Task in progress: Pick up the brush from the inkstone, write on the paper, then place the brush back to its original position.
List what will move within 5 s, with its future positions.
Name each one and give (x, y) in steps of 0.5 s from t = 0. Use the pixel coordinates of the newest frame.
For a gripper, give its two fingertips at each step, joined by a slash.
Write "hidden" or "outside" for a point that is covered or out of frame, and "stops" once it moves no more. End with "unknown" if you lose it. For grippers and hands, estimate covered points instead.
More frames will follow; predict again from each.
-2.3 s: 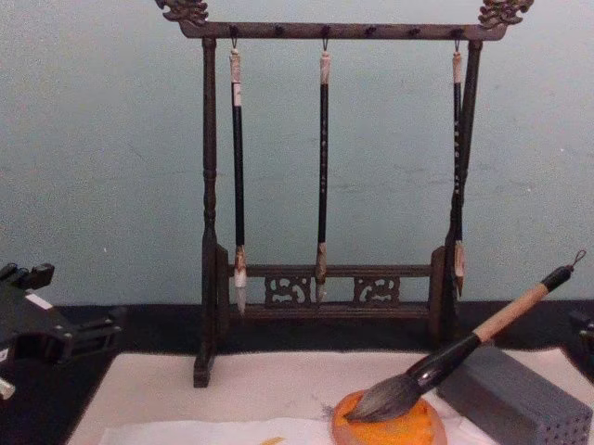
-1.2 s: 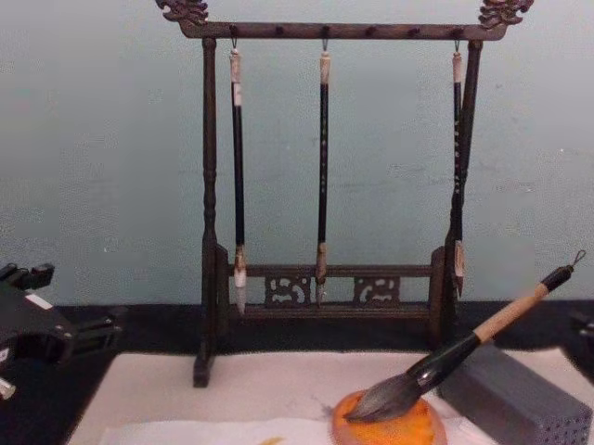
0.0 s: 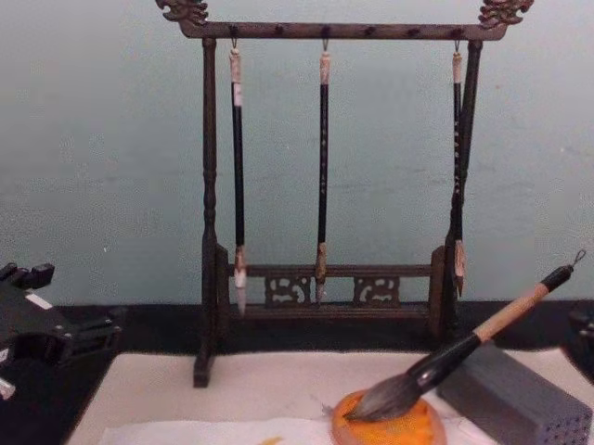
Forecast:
robot's right gripper: (574, 315)/outside (574, 315)/outside (570, 311)/outside (566, 291)/outside (559, 276)/outside (553, 276)/outside (535, 279)/(579, 329) (517, 275)/(559, 325) (509, 269)/(549, 319) (510, 269)/(549, 318) (513, 274)/(545, 313)

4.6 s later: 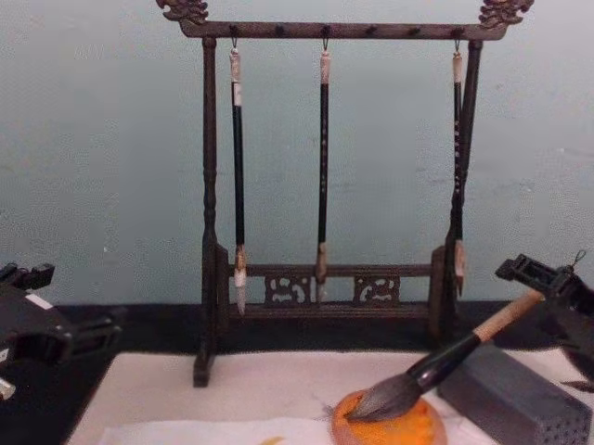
large calligraphy brush: (452, 354) (452, 354) (454, 349) (456, 344) (459, 339) (462, 304) (451, 282) (418, 271) (365, 284) (326, 298) (307, 313)
robot's right gripper: (510, 269)/(549, 319) (514, 276)/(543, 311) (526, 289)/(535, 300) (527, 290)/(535, 300) (527, 263)/(535, 273) (518, 204)/(528, 211) (486, 176)/(497, 180) (444, 155)/(455, 157) (383, 157)/(396, 158) (337, 181)/(350, 182) (315, 200)/(328, 199)

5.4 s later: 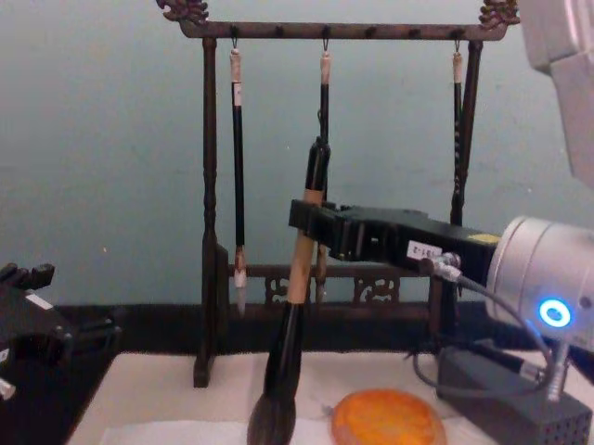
large calligraphy brush: (291, 324) (293, 336) (306, 336) (323, 328) (335, 315) (339, 289) (375, 257) (430, 253) (459, 270) (465, 291) (463, 313)
robot's right gripper: (300, 205)/(314, 204) (298, 222)/(312, 220) (312, 222)/(325, 219) (331, 215)/(344, 212) (344, 209)/(357, 206) (343, 177)/(356, 175) (397, 136)/(410, 137) (481, 148)/(492, 153) (522, 179)/(531, 187) (537, 213)/(544, 223) (535, 239)/(541, 249)

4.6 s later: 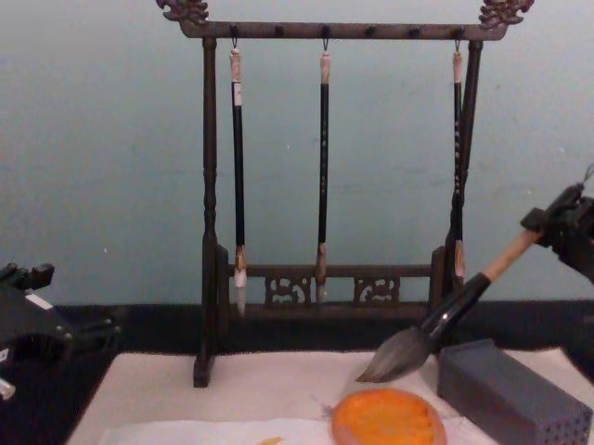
large calligraphy brush: (466, 296) (462, 317) (462, 330) (457, 337) (454, 341) (451, 349) (452, 353) stops
robot's right gripper: (537, 218)/(543, 228) (534, 245)/(541, 255) (534, 260)/(540, 270) (529, 266)/(535, 276) (526, 270)/(532, 281) (524, 276)/(530, 287) (525, 282)/(532, 293) (528, 285)/(534, 296) (526, 282)/(535, 297) (516, 268)/(540, 309) (514, 262)/(548, 318)

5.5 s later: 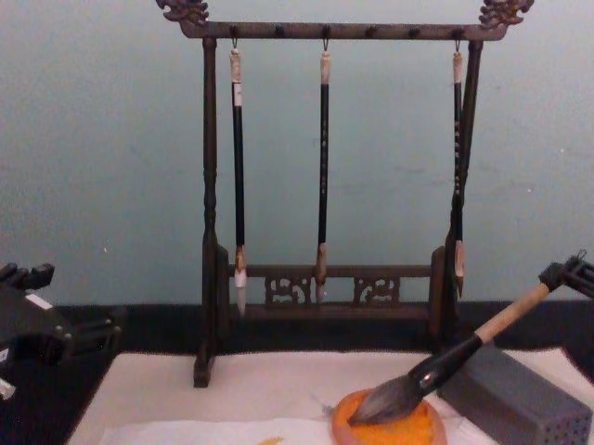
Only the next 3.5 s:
robot's right gripper: (551, 273)/(586, 333) (548, 250)/outside (506, 271)/(586, 269) (506, 303)/(586, 295) stops

